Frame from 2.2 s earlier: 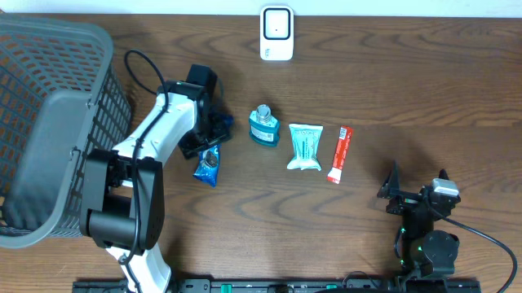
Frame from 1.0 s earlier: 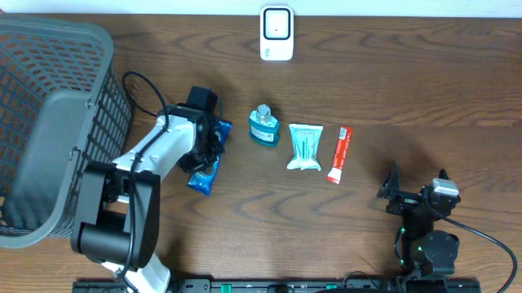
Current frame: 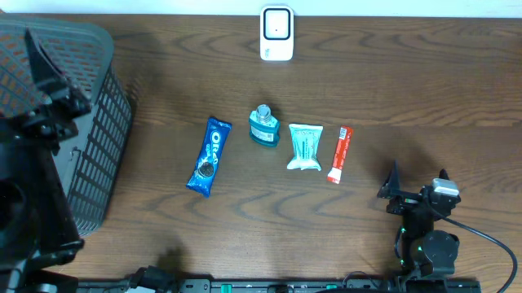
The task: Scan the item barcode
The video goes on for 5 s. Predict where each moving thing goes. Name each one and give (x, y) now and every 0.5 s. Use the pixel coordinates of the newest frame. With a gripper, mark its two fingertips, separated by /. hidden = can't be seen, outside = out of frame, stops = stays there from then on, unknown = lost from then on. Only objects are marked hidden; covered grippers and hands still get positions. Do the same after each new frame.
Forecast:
robot's left gripper: outside/(40, 39) outside outside outside/(0, 241) outside/(26, 200) outside/(39, 199) (30, 192)/(95, 177) (74, 162)/(130, 151) (102, 166)/(151, 158) (108, 173)/(156, 165) (110, 176)/(157, 168)
robot's right gripper: (396, 161)/(440, 169) (373, 167)/(414, 163) (375, 153)/(417, 158) (360, 135)/(400, 140) (287, 134)/(322, 115) (265, 140)/(292, 110) (265, 125)/(292, 93) (259, 117)/(285, 84) (255, 124)/(279, 92) (250, 122)/(265, 100) (253, 116)/(261, 106)

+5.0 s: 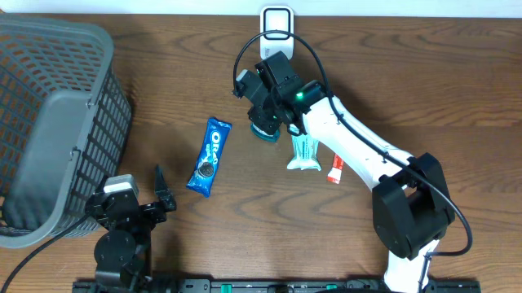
teal mouthwash bottle: (265, 123) (273, 121) (278, 104) (270, 119) (256, 149) (261, 121) hidden (300, 2) (317, 7) (349, 15) (381, 22)
robot's left gripper: (110, 176)/(157, 168) (107, 169)/(155, 161) (139, 169)/(182, 168) (144, 171)/(185, 168) stops
robot's right gripper: (253, 115)/(260, 106) (258, 110)/(265, 100) (261, 89)/(270, 78) (252, 103)/(261, 91) (234, 146)/(244, 138) (250, 107)/(260, 98) (267, 34)/(278, 23) outside (269, 11)/(275, 2) (263, 15)/(268, 6) (320, 7)/outside

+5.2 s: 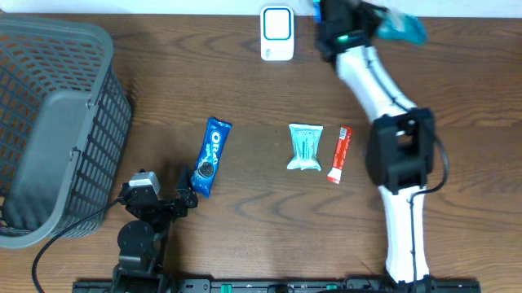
teal mouthwash bottle: (396, 26) hidden hidden hidden (496, 155) (498, 162) stops
robot's right gripper: (385, 23)/(392, 14) (467, 64)/(478, 58) (480, 103)/(491, 100) (472, 134)/(489, 131) (481, 143)/(513, 149) (478, 153)/(502, 169) (461, 153)/(476, 174) (447, 141)/(452, 147) (443, 183)/(443, 183) (484, 176)/(484, 176) (446, 114)/(481, 135)

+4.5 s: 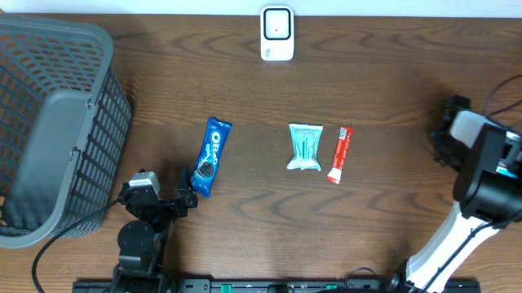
blue Oreo packet: (209, 156) (209, 156) (209, 156) (209, 156) (209, 156) (209, 156) (209, 156) (237, 180) (233, 155) (229, 120) (224, 108)
robot's right gripper: (484, 176)/(484, 176) (446, 114)/(481, 135) (325, 87)/(366, 101) (231, 100)/(271, 106) (197, 116)/(232, 123) (193, 133)/(225, 141) (202, 141)/(225, 147) (246, 167)/(247, 167) (235, 149)/(236, 150) (222, 107)/(222, 107) (218, 93)/(218, 94)

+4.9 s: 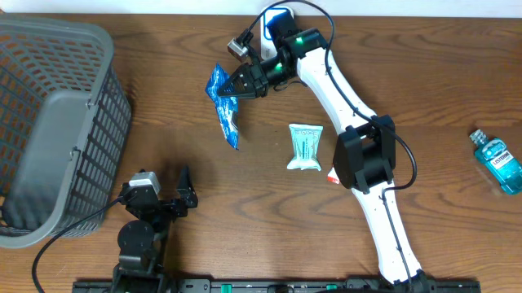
blue Oreo packet: (223, 106) (228, 115) (257, 75) (277, 23) (277, 11) (281, 20) (283, 17) (287, 26) (326, 41) (380, 57) (408, 65)
robot's right gripper: (219, 93)/(219, 94) (221, 101)/(221, 103) (248, 59)/(250, 59) outside outside outside outside (285, 9)/(287, 9) outside (389, 48)/(391, 48) (424, 52)/(425, 52)

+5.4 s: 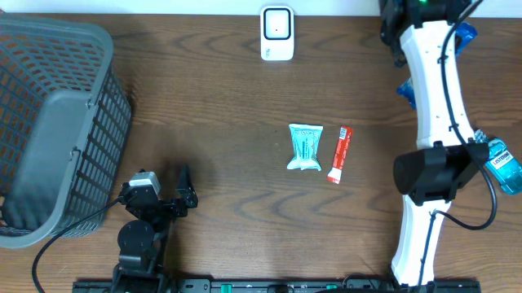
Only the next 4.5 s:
blue Oreo packet: (436, 65) (452, 81) (467, 97) (484, 122) stops
mint green wipes packet: (305, 147) (305, 147) (305, 147) (305, 147) (305, 147) (305, 148) (305, 148) (307, 153) (281, 160) (237, 161)
robot's right gripper: (450, 53)/(451, 53) (482, 51)/(483, 52) (478, 81)/(479, 82) (491, 91)/(516, 112) (398, 48)/(440, 68) (287, 129)/(327, 129) (293, 146)/(319, 145) (311, 159)/(313, 159) (271, 181)/(273, 181) (232, 167)/(232, 167)

